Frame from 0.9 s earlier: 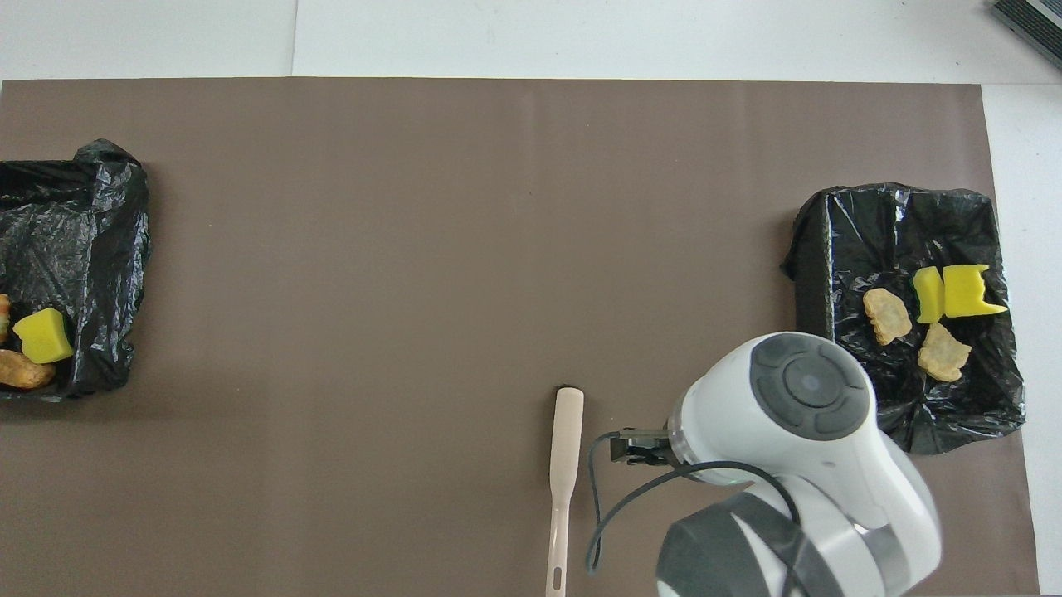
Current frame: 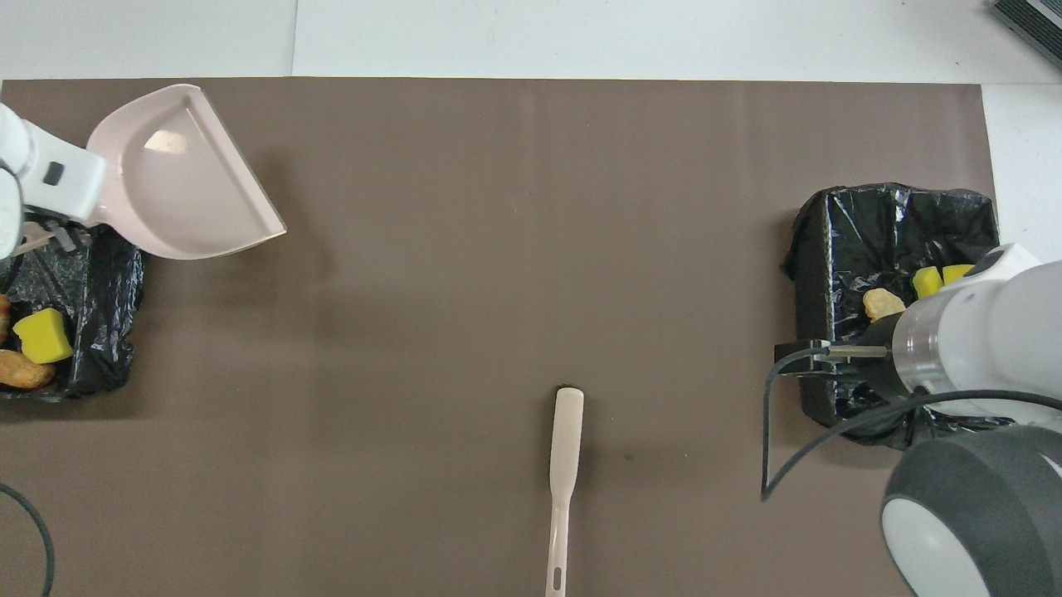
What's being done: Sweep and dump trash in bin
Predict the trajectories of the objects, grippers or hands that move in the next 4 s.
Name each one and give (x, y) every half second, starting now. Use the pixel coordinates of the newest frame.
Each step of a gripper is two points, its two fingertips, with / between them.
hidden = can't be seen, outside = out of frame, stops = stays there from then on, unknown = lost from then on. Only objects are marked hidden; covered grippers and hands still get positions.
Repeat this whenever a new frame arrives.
pale pink dustpan: (171, 179) (312, 179) (396, 182) (474, 205) (491, 221) stops
robot's left gripper: (83, 231)/(70, 210) (275, 251)/(255, 241) (383, 255)/(362, 252) (480, 278)/(460, 278) (499, 279)/(462, 278) (491, 273)/(428, 271) (345, 271)/(272, 263) (168, 291)/(80, 280) (43, 298)/outside
robot's right gripper: (868, 372)/(784, 366) (926, 330)/(837, 323) (1027, 280)/(933, 275) (1034, 311)/(936, 308) (1038, 311)/(940, 308) (1044, 316)/(945, 313) stops

